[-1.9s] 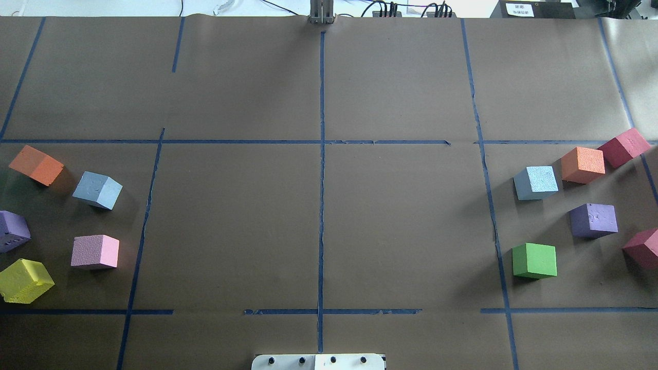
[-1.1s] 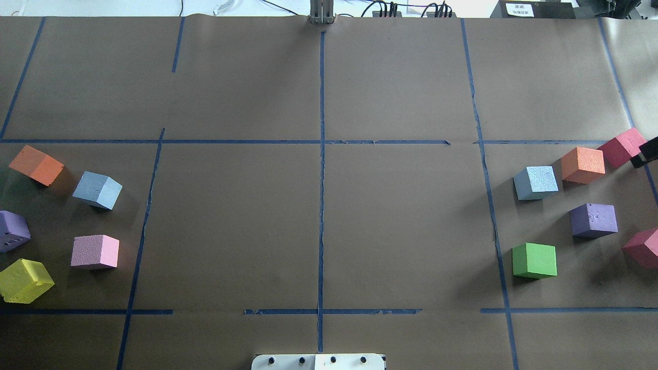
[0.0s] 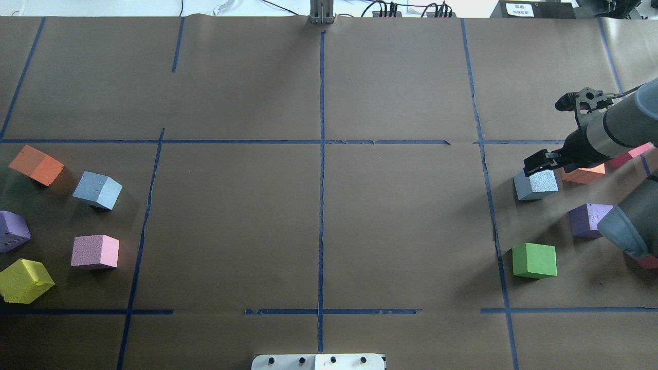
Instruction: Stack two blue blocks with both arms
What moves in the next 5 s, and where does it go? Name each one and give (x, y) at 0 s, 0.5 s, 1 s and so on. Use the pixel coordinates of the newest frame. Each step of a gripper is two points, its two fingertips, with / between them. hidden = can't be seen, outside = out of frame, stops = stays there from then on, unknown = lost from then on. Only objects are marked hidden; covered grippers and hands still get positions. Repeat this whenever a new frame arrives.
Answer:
light blue foam block: (536, 183) (536, 183) (519, 175) (438, 168) (381, 170) (343, 176) (313, 181) stops
robot's left gripper: outside outside outside outside outside outside outside outside outside outside (22, 157)/(59, 164)
robot's right gripper: (526, 178)/(563, 174) (523, 189)/(559, 185) (512, 183)/(535, 180) (420, 168)/(443, 168) (325, 174)/(348, 176) (304, 183)/(326, 185) (291, 168)/(329, 172) (358, 119)/(400, 120) (538, 108)/(580, 97) outside outside

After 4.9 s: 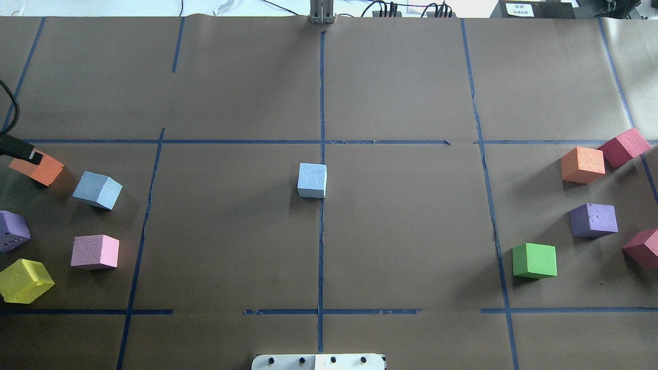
light blue foam block: (98, 190) (98, 190) (98, 190) (105, 188) (135, 174) (237, 163) (299, 165) (305, 166) stops
robot's left gripper: (3, 152)/(41, 160) (61, 165)/(97, 171) (79, 181)/(114, 189) (90, 190)/(121, 197) (128, 175)/(149, 178) (231, 165)/(254, 166) (293, 167)/(315, 167) (296, 170)/(319, 170) (291, 165)/(330, 166) (259, 153)/(300, 158) (103, 127)/(143, 140)

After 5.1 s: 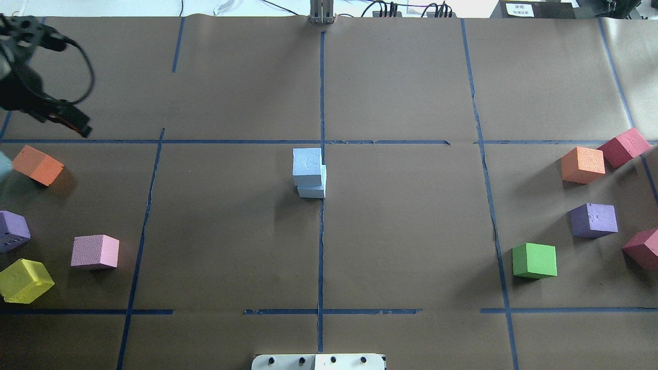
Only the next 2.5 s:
robot's left gripper: (44, 119)/(84, 132) outside outside outside stops

